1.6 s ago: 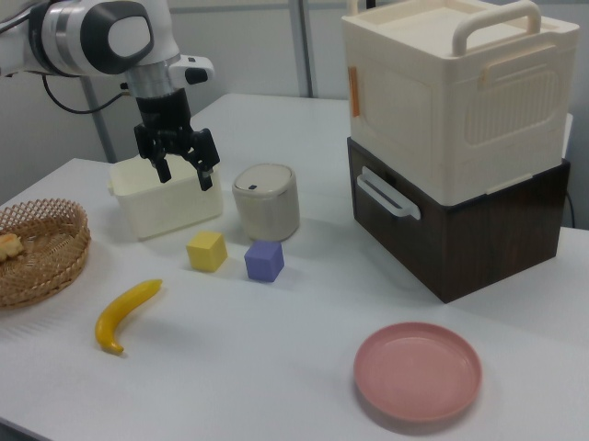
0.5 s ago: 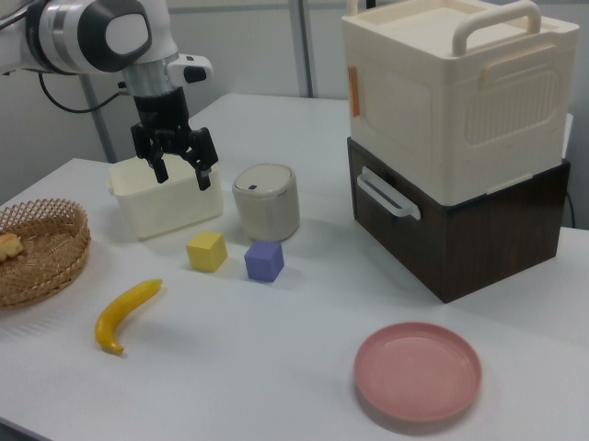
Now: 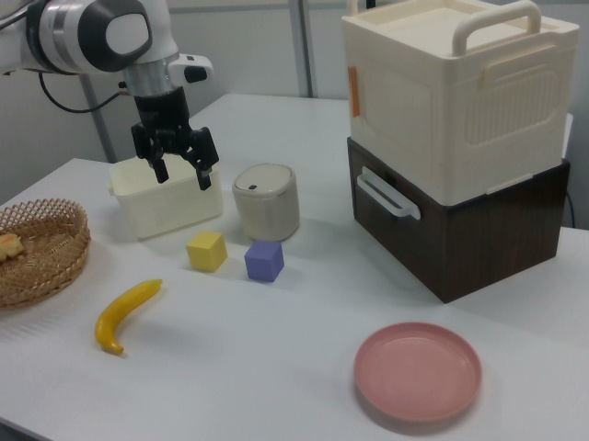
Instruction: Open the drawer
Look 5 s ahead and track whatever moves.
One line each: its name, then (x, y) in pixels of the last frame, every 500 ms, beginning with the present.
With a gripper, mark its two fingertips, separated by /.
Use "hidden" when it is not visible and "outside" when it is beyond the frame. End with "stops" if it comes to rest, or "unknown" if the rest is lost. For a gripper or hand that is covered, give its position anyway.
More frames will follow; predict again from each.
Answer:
gripper: (206, 188)/(167, 183) (206, 188)/(167, 182) (206, 188)/(167, 182) (208, 187)/(167, 183) (230, 188)/(180, 197) (265, 162)/(221, 185) (330, 166)/(294, 197) (370, 177)/(342, 213) (377, 189)/(357, 219) (381, 192)/(364, 218) (386, 192)/(373, 212)

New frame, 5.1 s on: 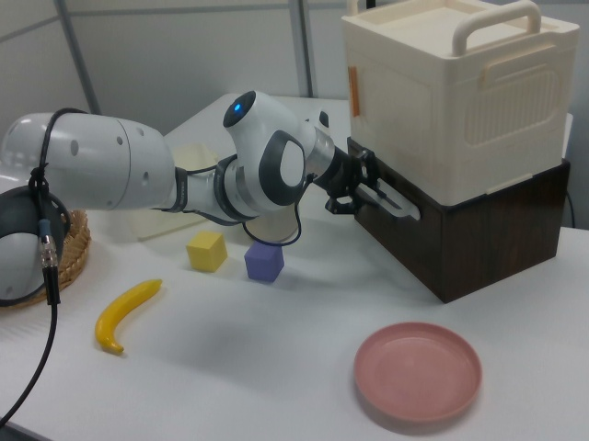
dark wooden drawer with white handle: (410, 191) (410, 191) (410, 191) (410, 191) (410, 191) (400, 197) (382, 206) (374, 210) (371, 211) stops
gripper: (384, 195)/(377, 207) (383, 196)/(379, 202) (385, 196)/(377, 208) (384, 198)/(380, 204) (384, 198)/(380, 204) (369, 204)/(365, 210) (344, 213)/(340, 219) (328, 222)/(324, 228) (331, 203)/(307, 231) (262, 191)/(232, 207) (211, 188)/(176, 190)

